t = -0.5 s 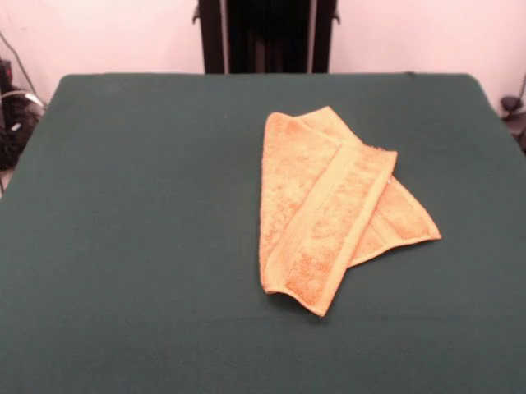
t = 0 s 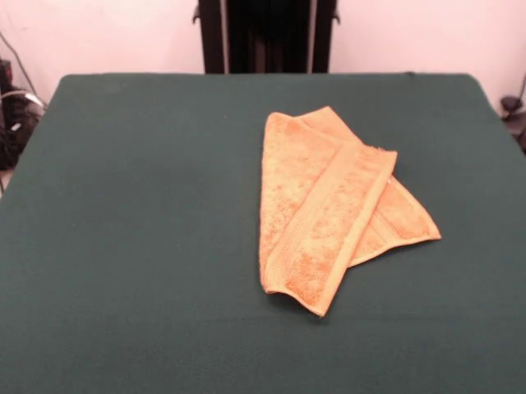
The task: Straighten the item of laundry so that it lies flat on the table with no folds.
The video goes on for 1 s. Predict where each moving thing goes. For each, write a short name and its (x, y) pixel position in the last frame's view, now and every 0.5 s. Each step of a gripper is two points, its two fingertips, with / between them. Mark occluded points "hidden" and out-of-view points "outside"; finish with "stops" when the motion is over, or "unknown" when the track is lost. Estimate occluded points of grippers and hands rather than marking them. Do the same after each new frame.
gripper: outside outside (109, 15)/(80, 12)

